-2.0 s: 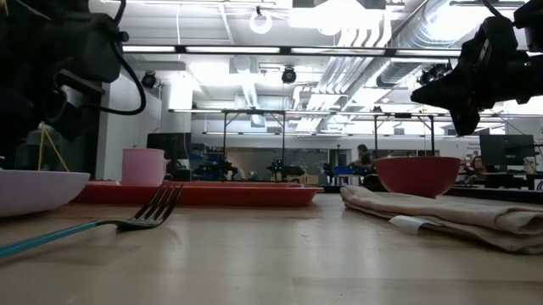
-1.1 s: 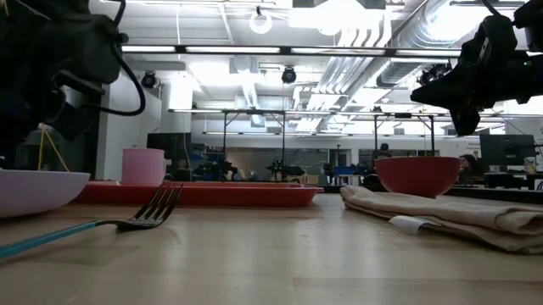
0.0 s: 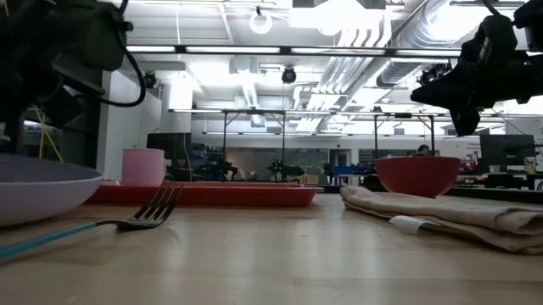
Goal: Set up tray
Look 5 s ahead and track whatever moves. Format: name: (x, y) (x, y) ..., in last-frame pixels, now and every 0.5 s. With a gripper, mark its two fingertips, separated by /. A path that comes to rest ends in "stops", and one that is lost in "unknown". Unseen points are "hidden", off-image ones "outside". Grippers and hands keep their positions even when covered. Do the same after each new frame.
lavender plate: (38, 190) (44, 141) (75, 41) (119, 24) (146, 31) (173, 48) (191, 69) (196, 74) (201, 78) (201, 82) (194, 92)
robot's left gripper: outside outside outside (43, 30)/(43, 30) (67, 37)/(67, 37) (84, 40)/(84, 40) (122, 69)/(122, 69) (134, 82)/(134, 82) (137, 83)/(137, 83) (131, 79)/(131, 79) (125, 84)/(125, 84)

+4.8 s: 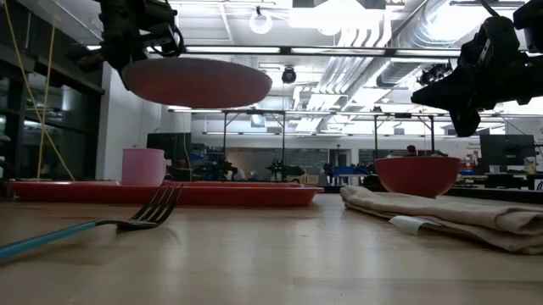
lavender plate: (197, 83) (190, 105) (190, 131) (191, 151) (192, 170) (190, 172) (188, 171) (183, 175) (186, 181) stops
robot's left gripper: (128, 80)/(128, 80) (122, 97)/(122, 97) (121, 124)/(121, 124) (117, 141)/(117, 140) (124, 156)/(124, 156) (122, 157)/(122, 157) (122, 157)/(122, 157) (116, 160)/(116, 160) (122, 170)/(122, 170) (118, 172)/(122, 171) (116, 171)/(126, 169)

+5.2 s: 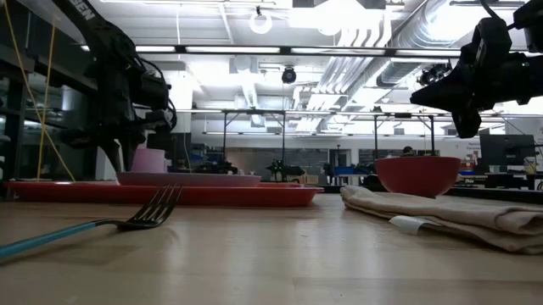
robot's left gripper: (118, 167)/(128, 164) (109, 144)/(119, 142) (110, 104)/(119, 101) (111, 92)/(120, 88) (123, 76)/(131, 70) (145, 38)/(150, 31) (144, 30)/(149, 23) (143, 17)/(147, 9) (133, 6)/outside (130, 10)/(133, 2) (127, 23)/(129, 14)
robot's right gripper: (412, 98)/(412, 98) (412, 98)/(412, 98) (412, 98)/(412, 98) (412, 98)/(412, 98) (412, 98)/(412, 98) (412, 98)/(412, 98) (412, 98)/(412, 98) (411, 100)/(411, 100) (411, 100)/(411, 100) (410, 88)/(410, 88) (412, 72)/(412, 72)

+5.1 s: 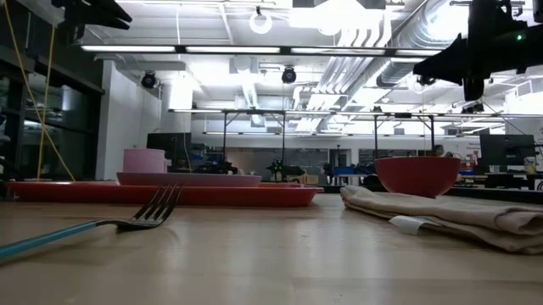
robot's left gripper: (127, 23)/(130, 14) (133, 26)/(135, 17) (134, 27)/(136, 18) (126, 26)/(127, 18) (125, 38)/(125, 29) (127, 45)/(127, 35) (127, 47)/(127, 38) (125, 59)/(125, 50) (124, 60)/(124, 50) (125, 60)/(124, 51) (129, 70)/(129, 62)
robot's right gripper: (413, 69)/(413, 69) (418, 54)/(418, 55) (425, 51)/(425, 51) (425, 51)/(425, 51) (425, 50)/(425, 50) (425, 45)/(425, 45) (429, 22)/(429, 22) (421, 17)/(421, 17) (409, 26)/(409, 26) (401, 61)/(401, 61) (396, 79)/(396, 79)

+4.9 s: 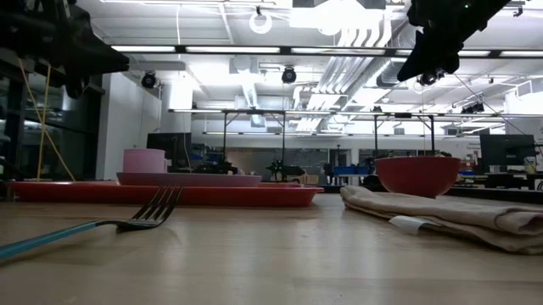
robot's left gripper: (127, 62)/(127, 54) (133, 84)/(133, 77) (138, 94)/(137, 87) (134, 102)/(133, 95) stops
robot's right gripper: (396, 79)/(396, 79) (396, 81)/(396, 81) (404, 118)/(404, 118) (411, 139)/(411, 139) (413, 139)/(413, 139) (413, 139)/(413, 139) (415, 145)/(415, 145) (414, 144)/(415, 148) (415, 146)/(414, 151) (418, 167)/(416, 169) (415, 169)/(415, 169)

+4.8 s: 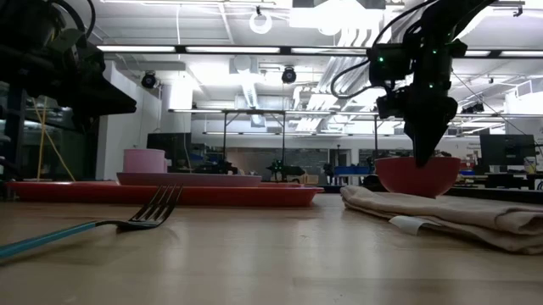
red bowl: (417, 176) (417, 176) (417, 176) (401, 153) (375, 115) (342, 103) (309, 91) (278, 73) (247, 66) (226, 75) (212, 73)
robot's left gripper: (133, 104)/(133, 97) (132, 107)/(131, 100) (131, 108)/(131, 101) (131, 108)/(131, 101) (131, 108)/(131, 101) (129, 110)/(129, 103) (131, 108)/(131, 100) (138, 92)/(138, 84) (145, 60)/(145, 50) (145, 26)/(145, 16) (165, 33)/(168, 24)
robot's right gripper: (417, 169)/(416, 169) (414, 169)/(414, 169) (412, 168)/(412, 168) (404, 150)/(404, 150) (373, 99)/(373, 99) (341, 91)/(341, 91) (311, 73)/(311, 73) (294, 61)/(294, 61) (264, 46)/(264, 46) (244, 79)/(244, 79) (230, 70)/(230, 70)

